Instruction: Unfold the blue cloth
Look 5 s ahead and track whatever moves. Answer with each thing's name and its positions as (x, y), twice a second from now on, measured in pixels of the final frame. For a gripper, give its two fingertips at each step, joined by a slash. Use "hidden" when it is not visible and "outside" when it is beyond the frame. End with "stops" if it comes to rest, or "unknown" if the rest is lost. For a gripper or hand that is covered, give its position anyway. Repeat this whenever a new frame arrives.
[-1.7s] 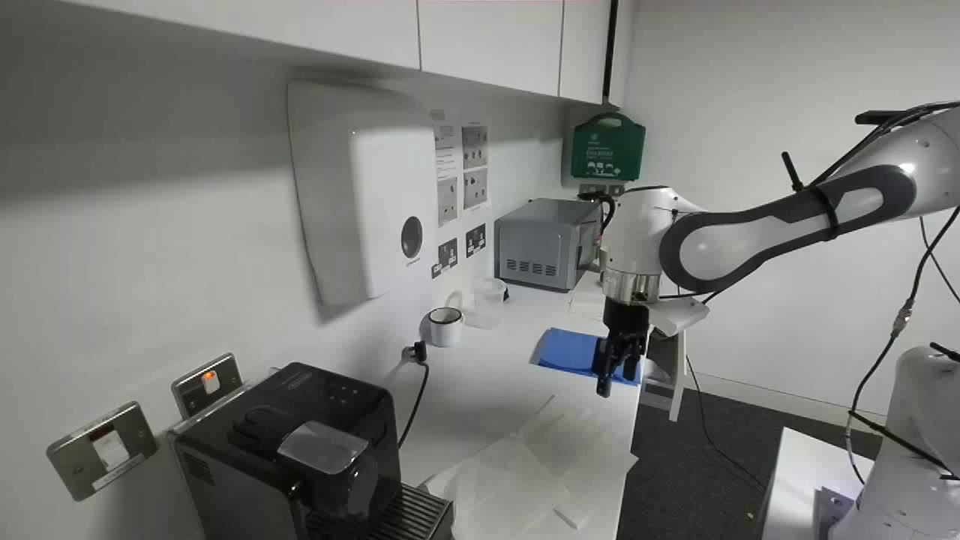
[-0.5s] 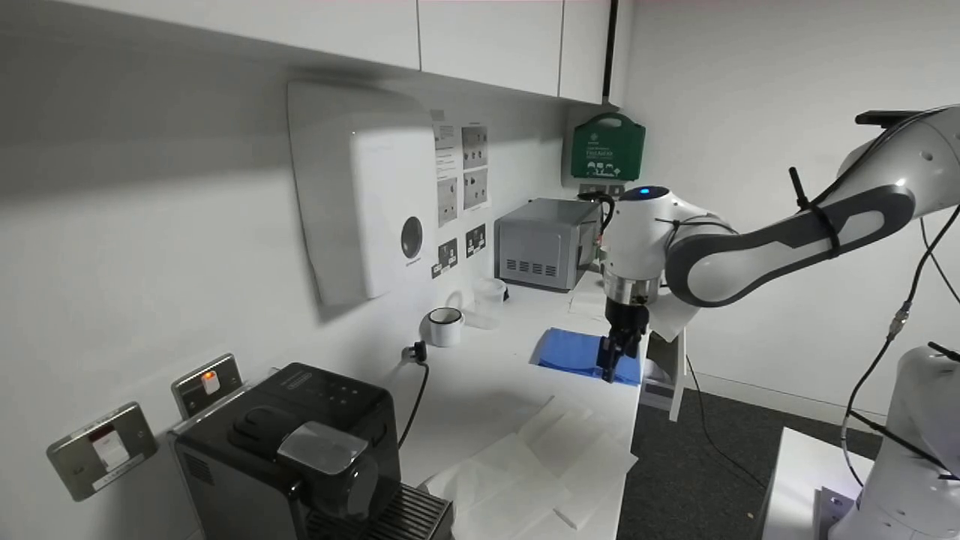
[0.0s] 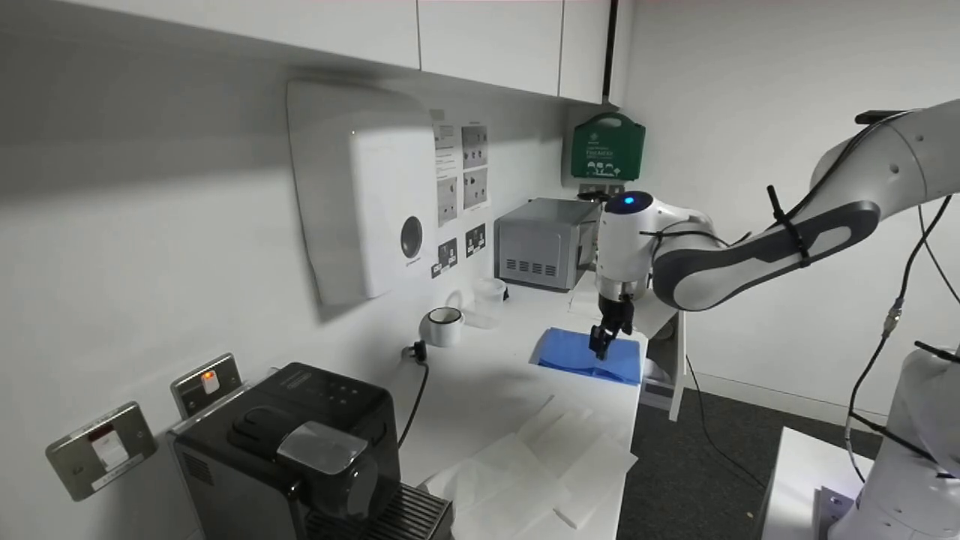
gripper: (625, 333)/(601, 357) (620, 315)/(594, 340) (629, 312)/(606, 342) (629, 311)/(616, 347) (628, 312)/(615, 348) (628, 314)/(615, 350) (622, 324)/(610, 361) (612, 325)/(604, 364) (605, 331)/(598, 369) (600, 334)/(595, 371) (593, 339)/(589, 377)

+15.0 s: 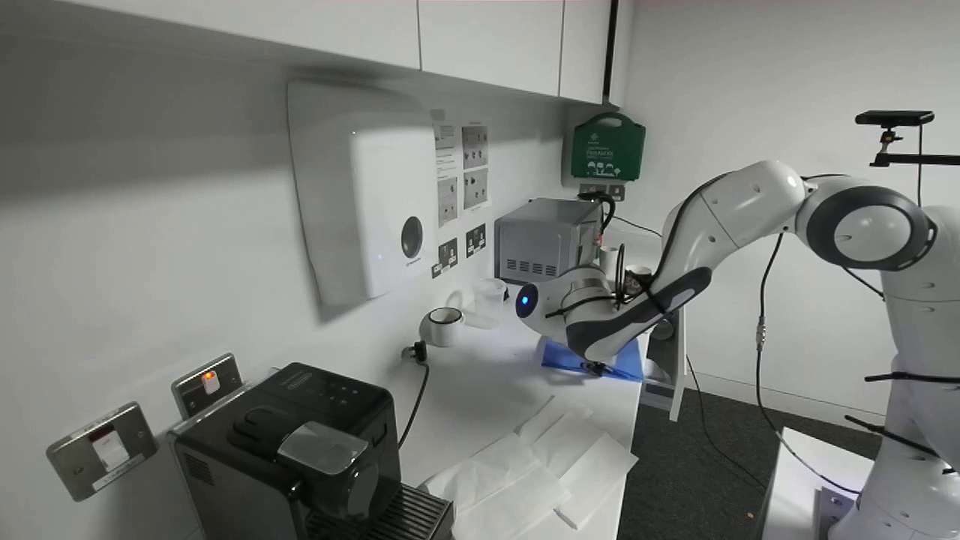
gripper: (617, 334)/(609, 368) (616, 335)/(609, 368) (616, 333)/(610, 366) (614, 333)/(608, 366) (610, 335)/(604, 368) (611, 336)/(605, 368) (613, 337)/(608, 365) (614, 347)/(612, 356) (613, 351)/(613, 352) (614, 354)/(613, 354) (612, 344)/(611, 344)

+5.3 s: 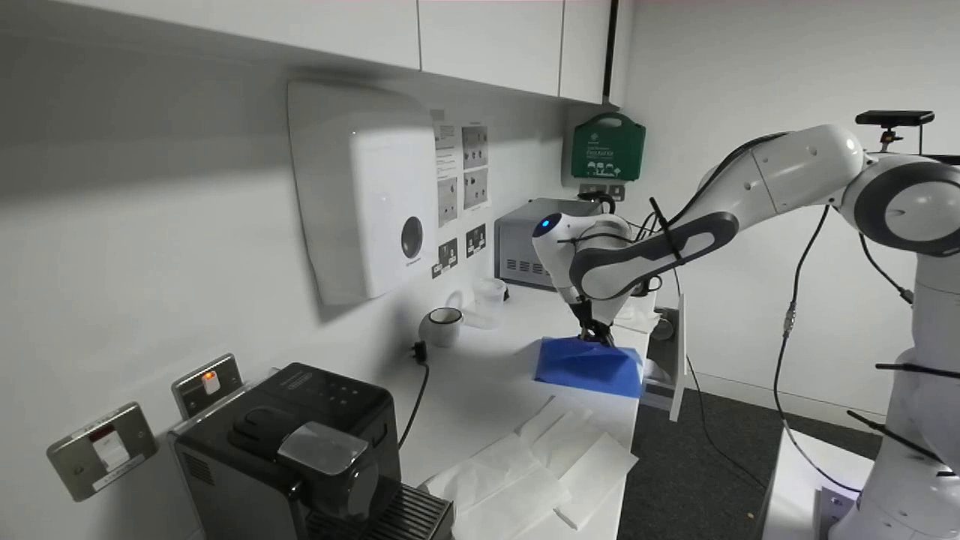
blue cloth: (590, 366) (592, 369) (602, 369) (603, 367) (605, 361) (605, 361) (605, 361) (606, 358) (610, 346) stops
gripper: (609, 344)/(609, 344) (618, 340)/(618, 340) (631, 330)/(631, 330) (633, 330)/(633, 330) (636, 321)/(636, 321) (635, 319)/(635, 319) (635, 319)/(635, 319) (635, 314)/(635, 314) (638, 289)/(638, 290) (632, 290)/(632, 290) (621, 296)/(620, 296)

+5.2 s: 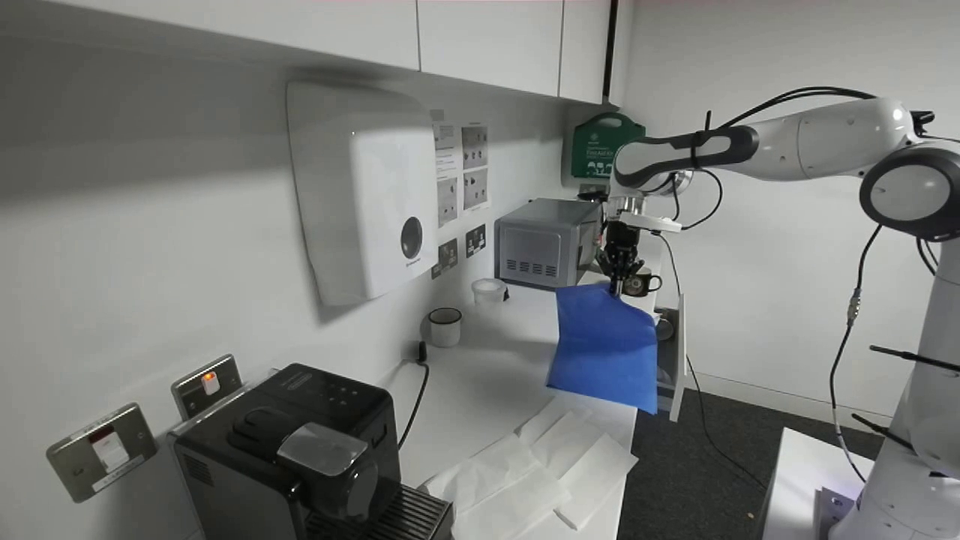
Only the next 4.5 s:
blue cloth: (605, 348) (597, 349) (597, 347) (595, 343) (591, 339) (587, 335) (585, 331) stops

